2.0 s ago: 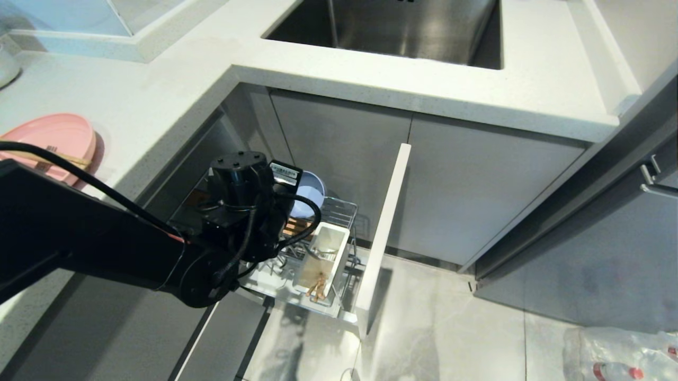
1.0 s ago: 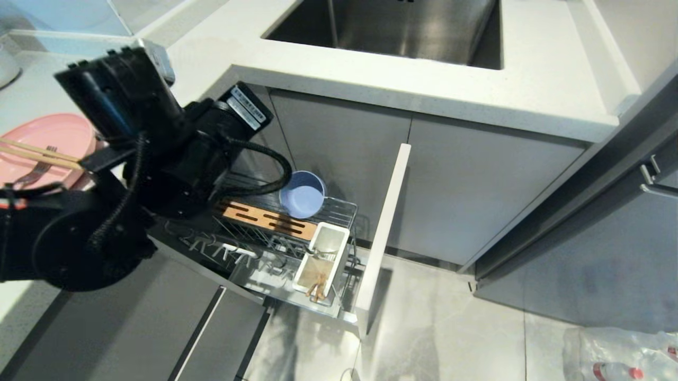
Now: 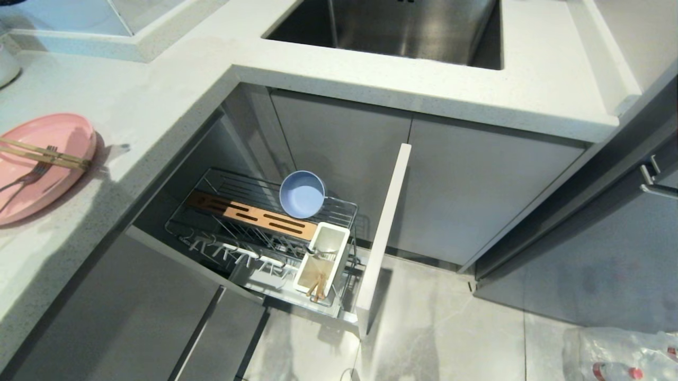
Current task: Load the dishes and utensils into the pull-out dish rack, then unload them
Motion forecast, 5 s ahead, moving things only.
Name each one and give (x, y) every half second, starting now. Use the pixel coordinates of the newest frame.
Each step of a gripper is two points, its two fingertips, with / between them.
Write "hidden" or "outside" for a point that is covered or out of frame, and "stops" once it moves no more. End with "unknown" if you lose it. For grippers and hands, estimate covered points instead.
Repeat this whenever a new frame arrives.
wooden chopsticks: (38, 152) (38, 152) (38, 152) (38, 152) (38, 152) (38, 152) (40, 153) (31, 150) (18, 146) (9, 143) (46, 160)
robot's left gripper: outside outside outside outside/(12, 120) outside/(45, 126) (9, 186)/(62, 132) (18, 192)/(71, 139) (33, 182)/(59, 156) (40, 170)/(46, 164) (4, 142)/(9, 136) (35, 104)/(40, 97)

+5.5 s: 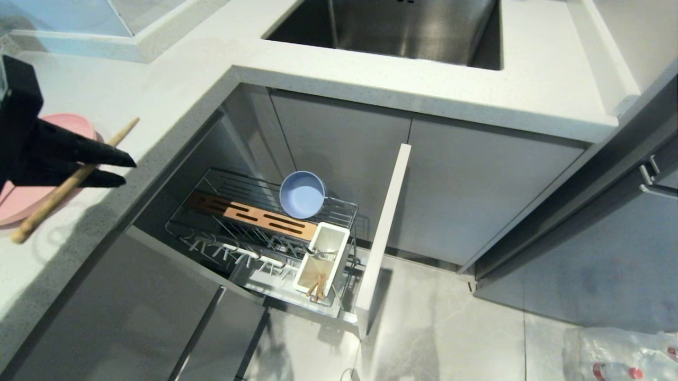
wooden chopsticks: (80, 176) (129, 280) (213, 317) (272, 300) (300, 283) (308, 279) (312, 277) (314, 276) (314, 277) (313, 279) (317, 284)
robot's left gripper: (122, 169)/(128, 161) (180, 274)/(187, 266) (246, 323)/(254, 317) (288, 311)/(294, 306) (305, 296)/(311, 292) (311, 290)/(316, 286) (317, 286)/(321, 282) (317, 285)/(321, 281) (318, 284)/(322, 281) (317, 284)/(321, 280) (309, 284)/(325, 268)

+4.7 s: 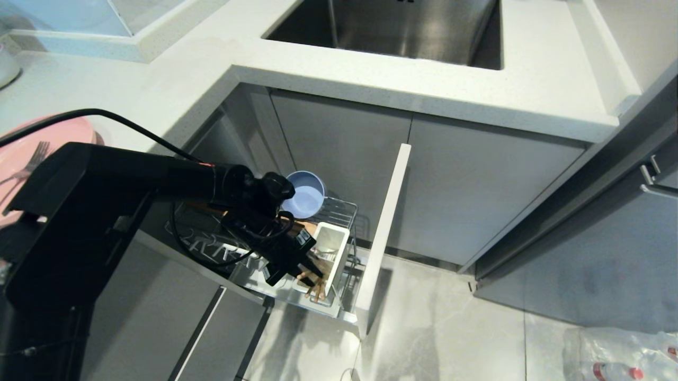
robot's left gripper: (316, 281)/(319, 277) (305, 285)/(327, 263) (293, 273)/(325, 240) (293, 228)/(294, 227) (246, 150)/(246, 149) (68, 72)/(69, 71) outside outside outside outside outside

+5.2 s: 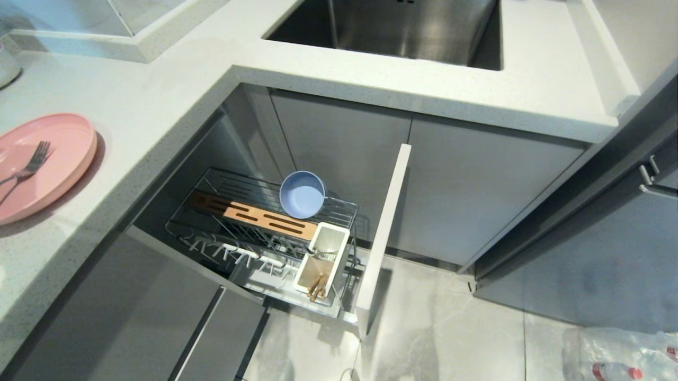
metal fork: (14, 182) (14, 182) (14, 182) (14, 182) (13, 181) (13, 181) (13, 183) (4, 149) (12, 117) (54, 167) (105, 234)
robot's left gripper: outside outside outside/(1, 192) outside/(6, 197) outside/(22, 203) outside/(15, 203) outside outside (3, 128)/(6, 128) (85, 163)/(87, 164) (140, 244)/(141, 244)

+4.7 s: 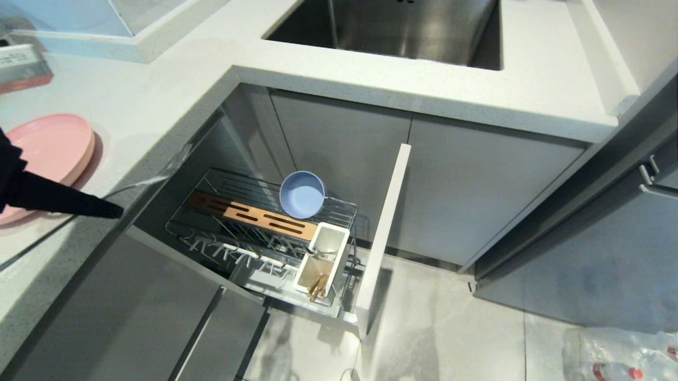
metal fork: (80, 214) (127, 251) (180, 281) (236, 281) (261, 284) (274, 286) (284, 288) (292, 284) (296, 282) stops
robot's left gripper: (114, 211)/(116, 211) (155, 265)/(157, 266) (207, 280)/(210, 280) (248, 285)/(250, 285) (269, 288)/(272, 289) (284, 291)/(286, 292) (290, 292)/(292, 293) (299, 285)/(301, 286) (303, 282)/(305, 283) (304, 283)/(305, 283) (294, 280)/(314, 286)

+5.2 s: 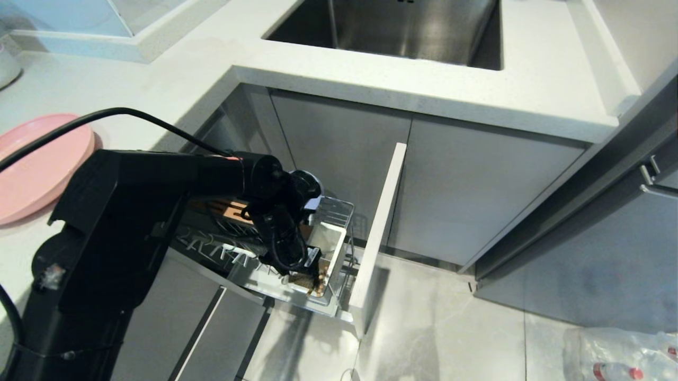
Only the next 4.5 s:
robot's left gripper: (290, 276)/(316, 284) (283, 265)/(320, 275) (275, 252)/(315, 260) (289, 240)/(290, 240) (279, 195)/(280, 195) (191, 76)/(192, 75) outside outside (37, 96)/(39, 96) (48, 109)/(72, 104)

